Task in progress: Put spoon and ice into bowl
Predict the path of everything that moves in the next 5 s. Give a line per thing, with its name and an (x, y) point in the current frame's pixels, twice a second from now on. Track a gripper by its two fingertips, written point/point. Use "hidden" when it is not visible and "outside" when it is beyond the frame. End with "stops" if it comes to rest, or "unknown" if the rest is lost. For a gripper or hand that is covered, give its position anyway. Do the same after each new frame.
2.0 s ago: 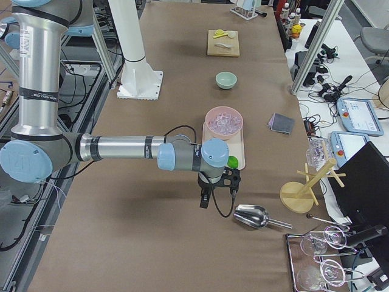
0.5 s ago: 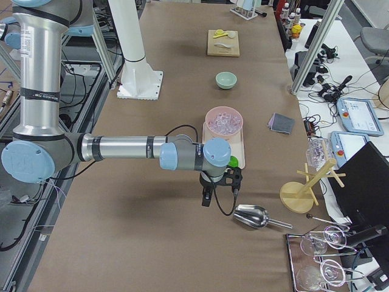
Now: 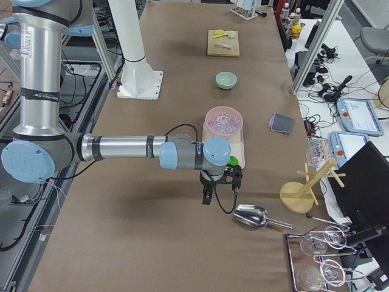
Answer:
robot's left gripper: outside outside outside outside outside/(218, 0) outside/(218, 1) outside/(218, 0) outside/(222, 5) (228, 10)/(226, 15) (227, 23)/(224, 27) (227, 30)/(224, 34)
robot's right gripper: (208, 179)/(206, 200) (208, 177)/(206, 197) (208, 177)/(206, 197) (209, 176)/(206, 197) (209, 176)/(206, 197) (209, 175)/(207, 195) (209, 175)/(207, 195) (210, 174)/(208, 194) (210, 174)/(208, 194) (210, 174)/(208, 194) (211, 167)/(211, 187)

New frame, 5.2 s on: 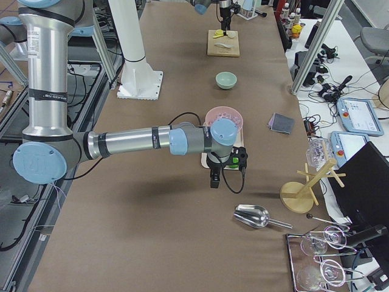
robot's left gripper: (228, 31)/(224, 36) (226, 36)/(222, 42) (224, 38)/(221, 45) (223, 42)/(221, 46) (223, 42)/(221, 46) (222, 43)/(220, 47) (220, 45)/(219, 47) (220, 45)/(219, 46) (219, 44)/(219, 45) (223, 43)/(223, 44) (224, 45)/(224, 46)
robot's right gripper: (213, 165)/(213, 184) (215, 162)/(216, 181) (216, 161)/(216, 180) (218, 159)/(218, 178) (219, 158)/(219, 177) (219, 158)/(219, 176) (219, 157)/(219, 176) (219, 155)/(219, 174) (221, 152)/(222, 171) (224, 137)/(226, 155) (229, 116)/(230, 131)

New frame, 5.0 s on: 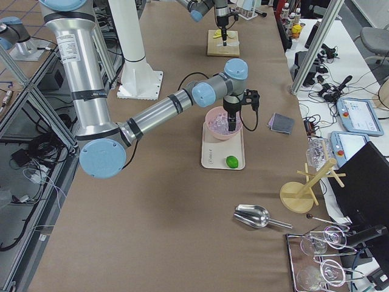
clear ice cube: (224, 125) (224, 125) (224, 125) (224, 125) (224, 125) (224, 125) (224, 124) (224, 123) (224, 116) (225, 109) (225, 106)
robot's left gripper: (224, 45)/(224, 46) (224, 48)/(224, 48) (223, 49)/(223, 49) (223, 49)/(223, 50) (222, 49)/(223, 50) (222, 49)/(222, 50) (222, 49)/(222, 50) (222, 49)/(222, 50) (222, 50)/(222, 51) (218, 59)/(218, 60) (219, 71)/(219, 72)
robot's right gripper: (229, 115)/(230, 131) (228, 104)/(228, 118) (226, 106)/(226, 119) (229, 110)/(228, 123) (228, 114)/(227, 126) (225, 114)/(224, 126) (224, 116)/(223, 126) (224, 119)/(223, 123) (225, 116)/(225, 120) (225, 106)/(225, 110) (227, 101)/(226, 105)

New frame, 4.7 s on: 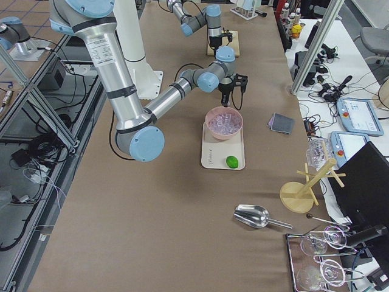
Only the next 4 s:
clear ice cube: (225, 106) (225, 105) hidden hidden hidden hidden hidden (226, 83) (226, 83)
robot's left gripper: (217, 66)/(218, 67) (219, 72)/(219, 73) (219, 70)/(220, 74) (221, 58)/(220, 63) (228, 41)/(225, 46) (232, 32)/(229, 36) (232, 31)/(229, 36) stops
robot's right gripper: (226, 102)/(225, 107) (226, 101)/(226, 105) (226, 98)/(225, 102) (227, 89)/(226, 93) (230, 82)/(229, 85) (229, 75)/(228, 78) (227, 72)/(226, 76) (228, 69)/(225, 75) (226, 70)/(222, 79)

